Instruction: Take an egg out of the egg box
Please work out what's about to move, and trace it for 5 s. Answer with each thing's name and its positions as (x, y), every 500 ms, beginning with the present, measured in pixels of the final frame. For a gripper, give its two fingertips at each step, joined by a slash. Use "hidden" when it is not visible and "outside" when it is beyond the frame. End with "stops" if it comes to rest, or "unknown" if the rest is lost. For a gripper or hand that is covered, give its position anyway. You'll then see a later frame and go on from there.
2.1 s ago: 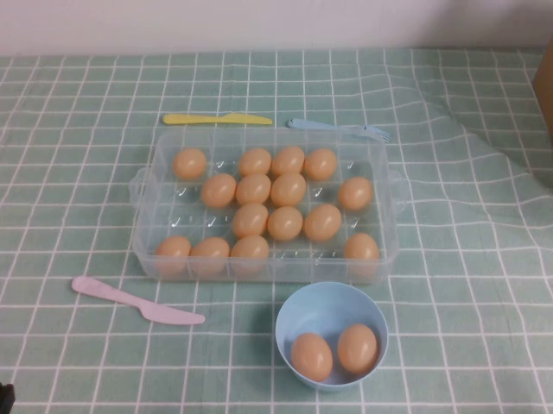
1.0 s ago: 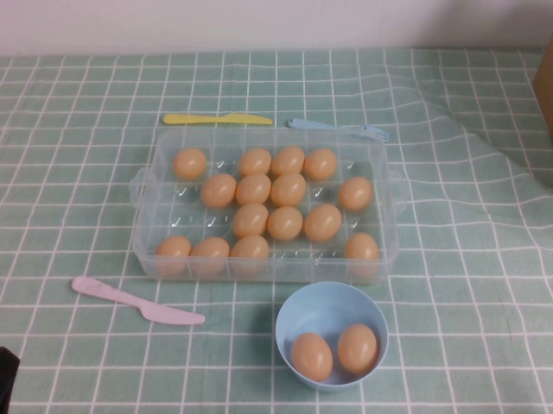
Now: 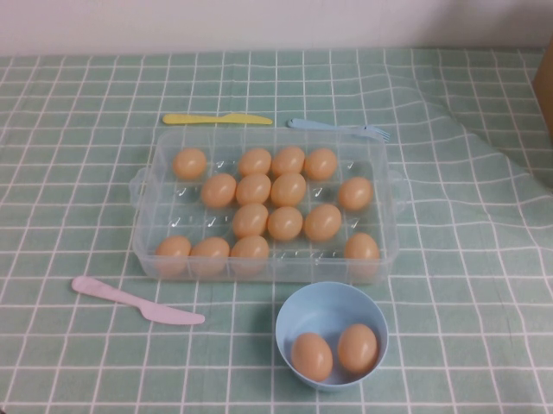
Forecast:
robot's left gripper: outside (46, 232)/(46, 232) (129, 208)/(129, 208) (192, 219)/(192, 219) (171, 212)/(174, 214) (164, 207)/(189, 227) (168, 207)/(188, 230) (166, 220)/(186, 242) (164, 227)/(184, 248) (161, 229)/(182, 250) (163, 236)/(186, 257)

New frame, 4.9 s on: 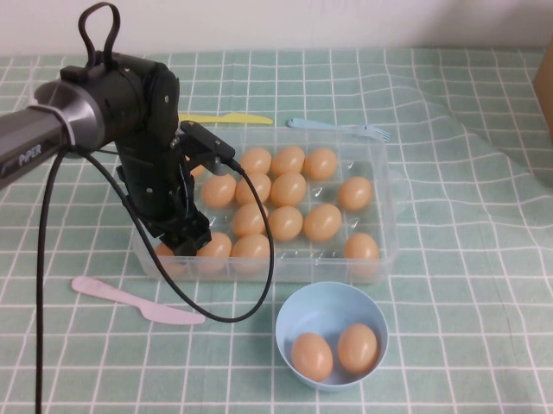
brown egg: (171, 257) (168, 258) (163, 257) (162, 247) (178, 210) (239, 201) (291, 276) (321, 309) (326, 315) (346, 318) (347, 317)
brown egg: (311, 356) (311, 356) (311, 356) (311, 356) (311, 356) (311, 356) (311, 356) (311, 356) (310, 353) (313, 342) (313, 342)
robot's left gripper: (164, 236)/(186, 257) (158, 235)/(180, 256) (160, 242)/(183, 262) (162, 244)/(180, 261) (170, 187)/(190, 203) (264, 177)/(281, 199) (332, 266)/(348, 293) (333, 290)/(348, 316) (336, 299)/(350, 325) (337, 283)/(359, 321) (346, 198)/(347, 200)

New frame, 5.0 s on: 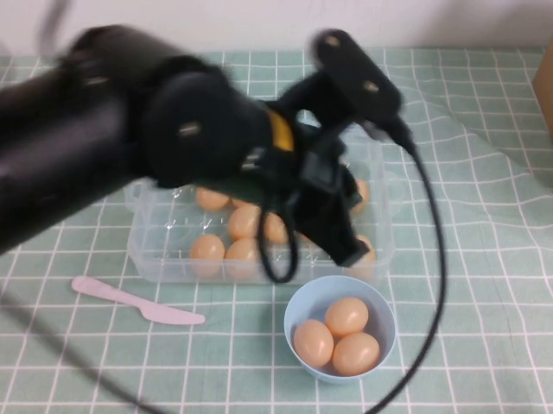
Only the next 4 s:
robot's left gripper: (346, 198)/(347, 200) (225, 215)/(225, 215) (215, 240)/(215, 240) (137, 172)/(137, 172) outside (8, 365)/(8, 365) (1, 393)/(1, 393) stops

